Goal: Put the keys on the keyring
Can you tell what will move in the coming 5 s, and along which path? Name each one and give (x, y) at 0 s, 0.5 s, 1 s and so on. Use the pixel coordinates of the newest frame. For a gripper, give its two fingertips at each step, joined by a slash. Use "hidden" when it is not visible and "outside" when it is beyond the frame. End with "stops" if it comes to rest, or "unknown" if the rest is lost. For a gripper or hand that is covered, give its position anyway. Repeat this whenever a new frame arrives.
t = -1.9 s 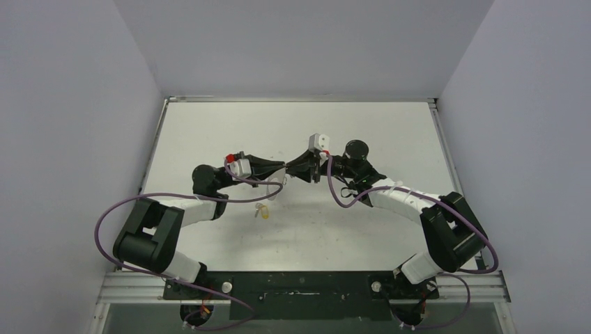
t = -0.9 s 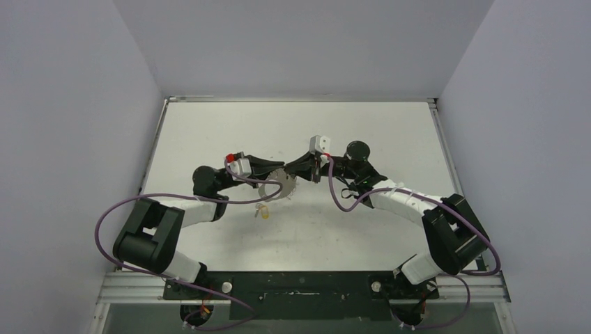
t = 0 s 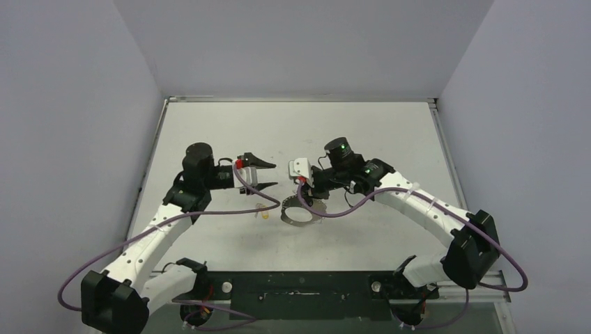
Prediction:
perforated metal ring plate: (303, 209) (300, 222) (301, 222) (301, 221) (302, 220) (303, 220) (304, 222) (306, 223) (291, 207) stops
robot's left gripper: (277, 168)/(278, 180) (287, 198)/(287, 204) (292, 199)/(291, 201) (292, 199)/(292, 203) (295, 202)/(295, 203) (294, 202)/(294, 203) (298, 204)/(298, 204) (294, 204)/(294, 204) (294, 190)/(294, 190) stops
robot's right gripper: (297, 195)/(297, 195) (292, 207)/(292, 206) (293, 207)/(293, 206) (293, 207)/(293, 207) (294, 207)/(294, 206) (295, 207)/(295, 207) (296, 208)/(296, 208) (297, 201)/(298, 189) (295, 189)/(298, 178) (297, 187)/(297, 187) (295, 189)/(295, 189)

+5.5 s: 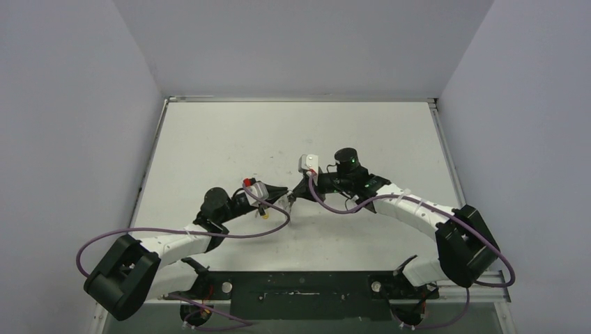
perforated metal ring plate: (284, 205) (289, 207) (292, 207) (289, 206) (291, 205) (301, 219) (300, 224) (304, 221) (306, 214) (298, 213) (296, 213)
robot's left gripper: (289, 189)/(289, 189) (288, 188)/(288, 188) (288, 189)/(288, 189) (287, 188)/(287, 188) (275, 173)/(284, 189) (273, 188)/(281, 205) (286, 203)/(288, 213) (292, 205)/(293, 211) (294, 207)/(294, 207) (292, 203)/(292, 203) (289, 199)/(289, 199)
robot's right gripper: (292, 194)/(292, 193) (294, 206)/(296, 193) (288, 190)/(290, 183) (287, 189)/(287, 189) (297, 193)/(297, 193) (298, 201)/(298, 201) (294, 208)/(294, 208) (292, 208)/(292, 208) (292, 207)/(292, 207) (294, 204)/(294, 194) (293, 200)/(293, 194)

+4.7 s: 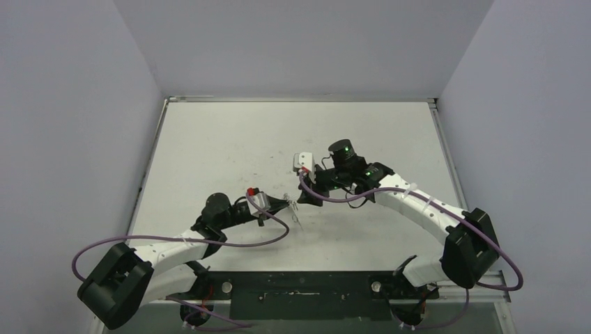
perforated metal ring plate: (294, 213) (296, 213) (290, 215) (288, 216) (293, 213) (292, 214) (293, 218) (290, 224) stops
robot's left gripper: (290, 203)/(290, 203) (289, 198)/(289, 198) (289, 198)/(289, 198) (290, 200)/(290, 200) (290, 200)/(290, 200) (289, 199)/(289, 200) (274, 191)/(280, 202) (277, 203)/(280, 213) (282, 205)/(284, 213) (279, 209)/(281, 213) (277, 206)/(279, 210)
robot's right gripper: (297, 201)/(297, 191) (292, 198)/(292, 196) (291, 199)/(291, 199) (290, 204)/(291, 195) (288, 198)/(288, 194) (289, 198)/(289, 198) (291, 205)/(291, 205) (283, 209)/(283, 209) (287, 209)/(287, 209) (280, 210)/(280, 210) (279, 210)/(279, 210)

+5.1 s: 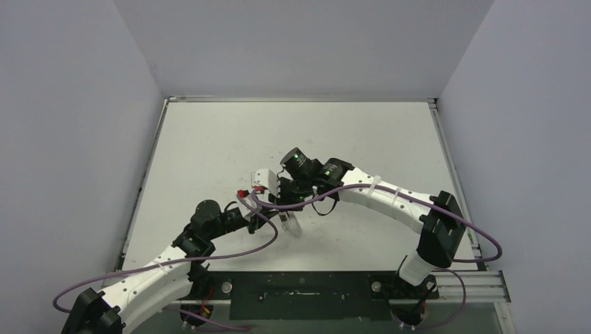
perforated metal ring plate: (291, 222) (292, 222) (291, 222) (286, 218) (276, 218) stops
black-headed key: (284, 218) (285, 218) (285, 218) (282, 211) (283, 208) (282, 207) (282, 206) hidden hidden hidden (281, 206)
robot's right gripper: (279, 210)/(279, 210) (280, 211)/(280, 211) (279, 211)/(279, 211) (289, 203)/(292, 190) (282, 202)/(282, 195) (279, 201)/(279, 201) (280, 205)/(280, 198) (279, 203)/(279, 203) (279, 203)/(279, 203) (281, 212)/(280, 209) (283, 208)/(284, 196)

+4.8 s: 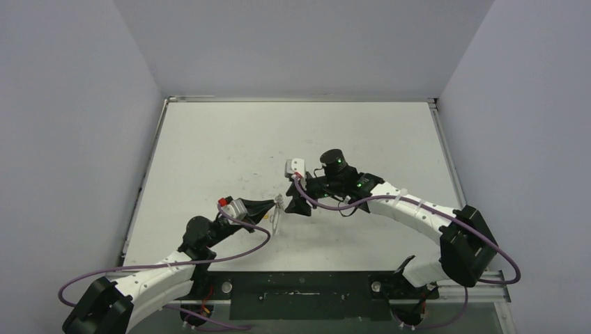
perforated metal ring plate: (277, 217) (278, 219) (277, 220) (282, 210) (293, 201) (299, 200) stops
black-headed key: (282, 205) (281, 208) hidden hidden hidden (318, 179) stops
robot's left gripper: (275, 202)/(275, 202) (275, 202)/(275, 202) (275, 203)/(275, 203) (280, 199)/(280, 199) (300, 176)/(300, 176) (299, 156)/(315, 175) (273, 158)/(295, 170) (256, 175)/(279, 184) stops
robot's right gripper: (285, 210)/(285, 197) (279, 202)/(279, 199) (278, 204)/(278, 204) (286, 207)/(290, 188) (319, 177)/(339, 162) (342, 171)/(366, 170) (330, 180)/(346, 182) (322, 181)/(326, 183) (322, 181)/(328, 183) (322, 185)/(324, 186) (319, 186)/(319, 186)

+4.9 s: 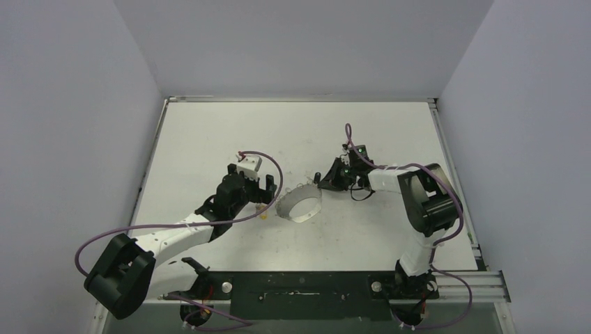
robot's left gripper: (252, 178)/(276, 185) (254, 175)/(277, 184) (264, 172)/(283, 191) (284, 179)/(292, 194) (295, 180)/(301, 194) (301, 185)/(302, 188) (299, 188)/(299, 188) (293, 186)/(293, 186) stops
robot's right gripper: (319, 186)/(319, 186) (316, 180)/(316, 180) (307, 175)/(307, 175) (301, 183)/(301, 183) (298, 187)/(298, 187) (298, 187)/(298, 187) (298, 189)/(298, 187) (299, 193)/(302, 181) (296, 198)/(298, 189) (295, 193)/(296, 187) (293, 190)/(294, 185)

